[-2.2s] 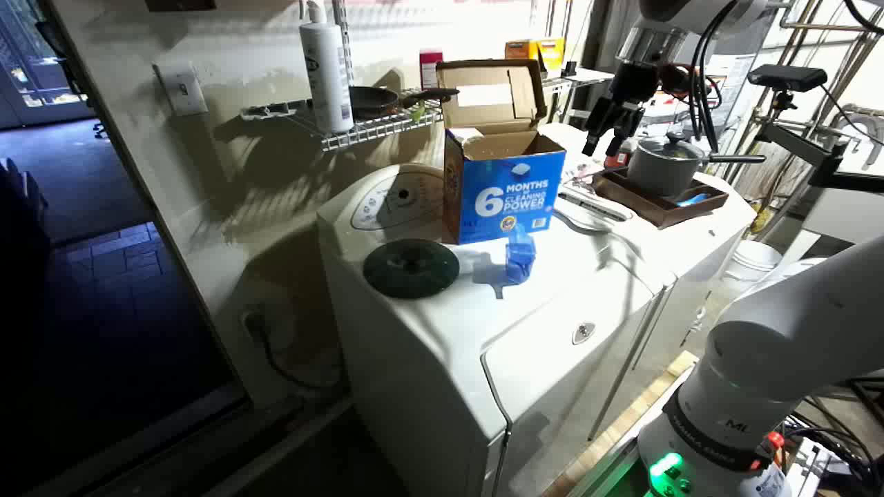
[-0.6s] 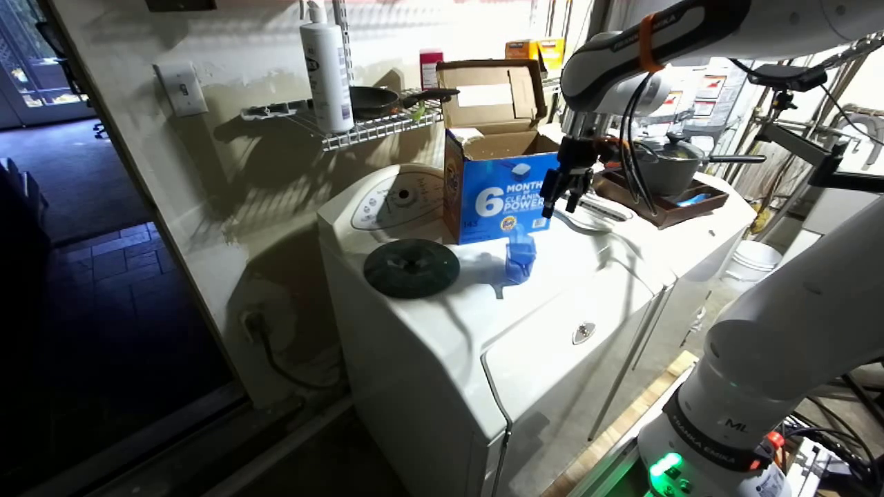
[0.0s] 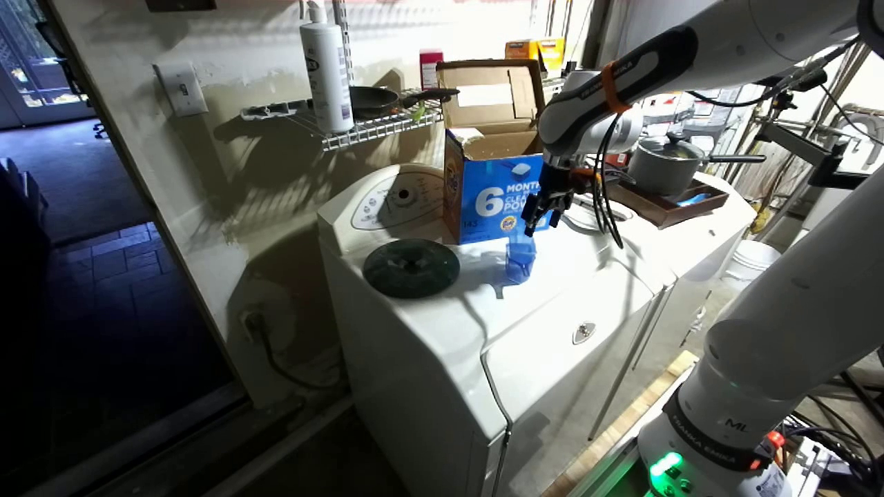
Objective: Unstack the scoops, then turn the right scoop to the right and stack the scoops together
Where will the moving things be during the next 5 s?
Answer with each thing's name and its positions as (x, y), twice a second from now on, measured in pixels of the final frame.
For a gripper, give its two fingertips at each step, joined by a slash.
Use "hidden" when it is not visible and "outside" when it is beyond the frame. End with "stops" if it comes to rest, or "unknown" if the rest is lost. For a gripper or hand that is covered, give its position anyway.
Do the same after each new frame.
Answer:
light blue plastic scoop: (521, 251) (521, 253) (523, 254) (528, 254) (528, 254) (528, 254) (522, 251) (516, 248) (512, 245) (506, 237) (514, 232)
gripper: (552, 226)/(529, 235) (550, 237)/(531, 244) (542, 242)/(535, 244) (537, 237)/(537, 237) (539, 233)/(531, 236) (540, 234)/(521, 239) (529, 241)/(522, 242) (524, 237)/(521, 238) (521, 236)/(519, 236) (516, 229)/(514, 230) (524, 225)/(522, 225)

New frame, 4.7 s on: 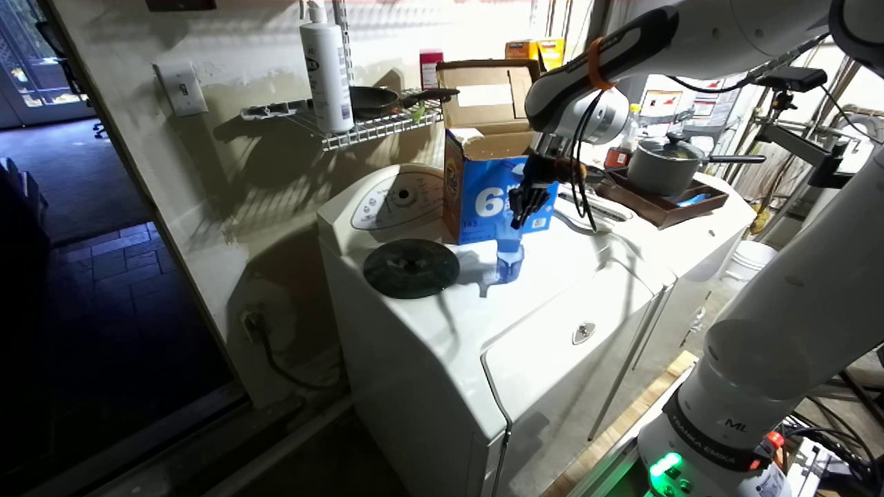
gripper: (518, 228)/(515, 228) (526, 222)/(524, 223) (521, 221)/(519, 222) (521, 231)/(517, 231) (519, 234)/(515, 233) (517, 239)/(513, 238) (521, 240)/(517, 238) (527, 241)/(523, 239) (532, 242)/(529, 240) stops

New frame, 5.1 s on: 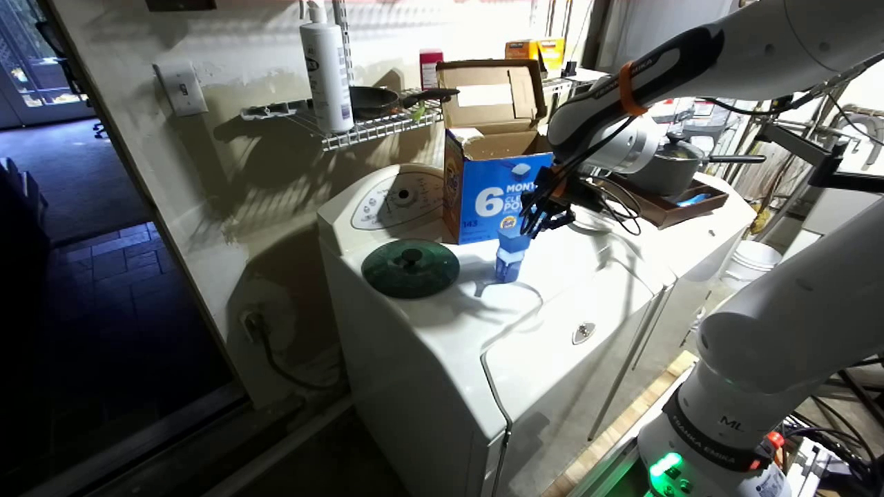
light blue plastic scoop: (514, 240) (514, 245) (513, 244) (512, 240) (509, 238) (503, 242) (500, 244) (502, 238) (504, 230) (510, 219) (527, 220)
gripper: (532, 237)/(529, 235) (532, 242)/(528, 240) (530, 243)/(526, 242) (529, 235)/(525, 234) (527, 232)/(523, 231) (518, 234)/(514, 233) (515, 238)/(512, 238) (520, 231)/(517, 232) (513, 223)/(510, 223) (522, 209)/(519, 209) (547, 215)/(543, 214)

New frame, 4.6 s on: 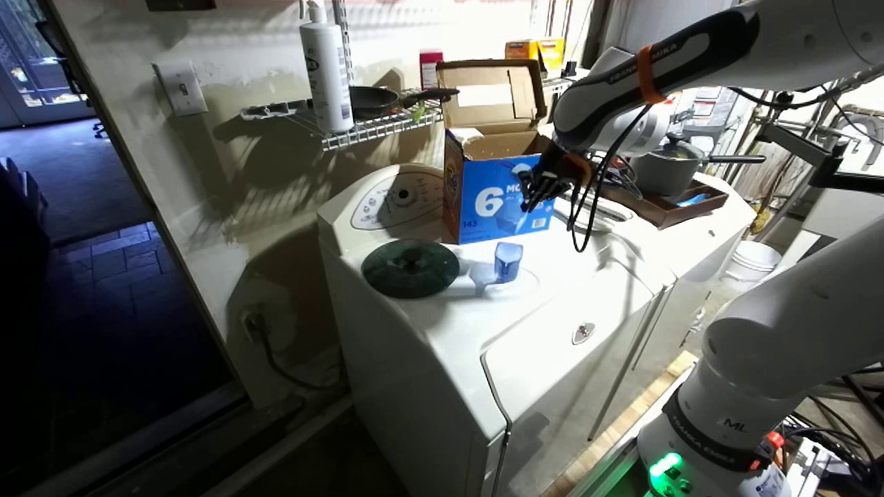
light blue plastic scoop: (511, 217) (530, 220) (550, 224) (553, 236) (555, 246) (557, 254) stops
gripper: (527, 210)/(523, 209) (552, 215)/(548, 214) (568, 223)/(564, 221) (571, 237)/(568, 235) (573, 246)/(570, 244) (578, 253)/(565, 246) (581, 247)/(551, 233) (588, 241)/(554, 236) (595, 229)/(564, 235) (587, 220)/(566, 234) (574, 223)/(561, 240)

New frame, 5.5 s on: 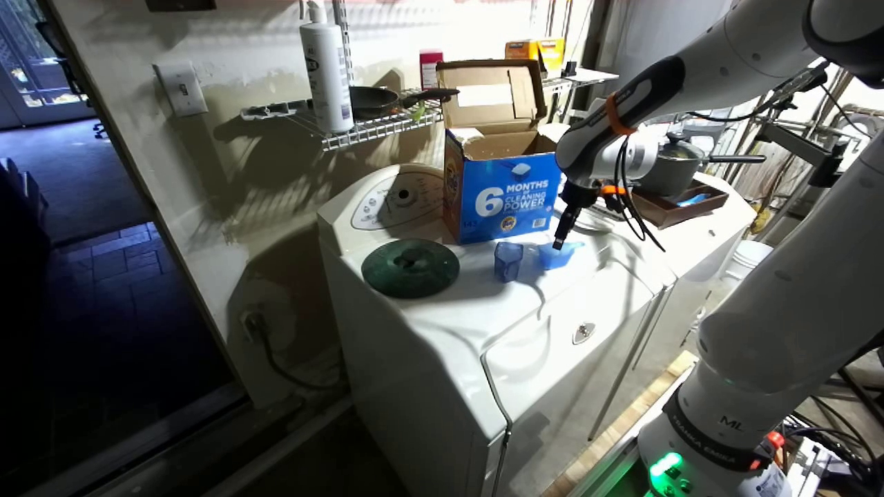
light blue plastic scoop: (557, 255) (557, 255) (556, 256) (553, 257) (542, 257) (540, 256) (539, 247) (536, 233) (521, 235) (515, 235) (513, 238)
gripper: (565, 232)/(557, 248) (562, 240)/(556, 253) (560, 238)/(553, 251) (554, 247)/(552, 251) (550, 251)/(549, 252) (550, 253)/(549, 253) (552, 245)/(550, 245) (551, 234)/(550, 234) (536, 237)/(534, 237) (528, 237)/(527, 236) (529, 241)/(527, 241)

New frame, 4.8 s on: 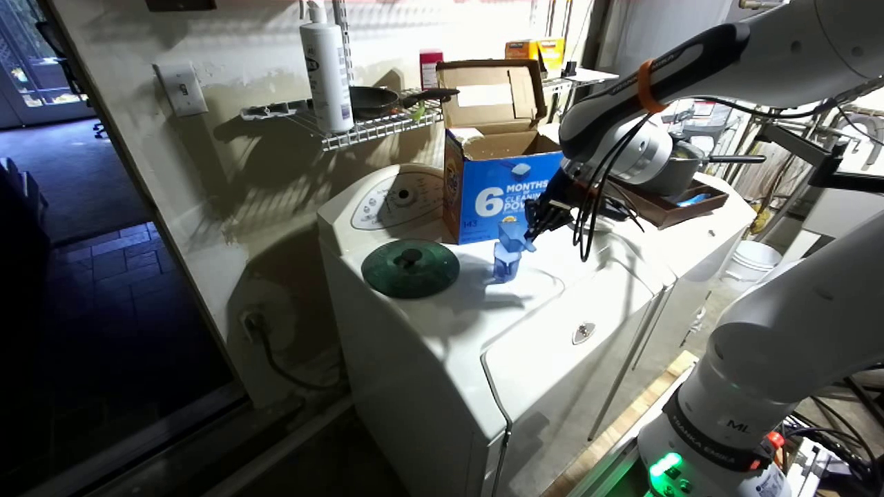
light blue plastic scoop: (514, 236) (513, 241) (512, 243) (512, 244) (510, 244) (507, 239) (502, 241) (497, 248) stops
gripper: (529, 240)/(527, 239) (528, 244)/(526, 243) (527, 247)/(525, 246) (527, 247)/(525, 247) (526, 247)/(524, 247) (521, 241)/(519, 240) (515, 241)/(514, 241) (512, 247)/(511, 247) (514, 252)/(509, 250) (521, 249)/(499, 246) (527, 225)/(496, 222)

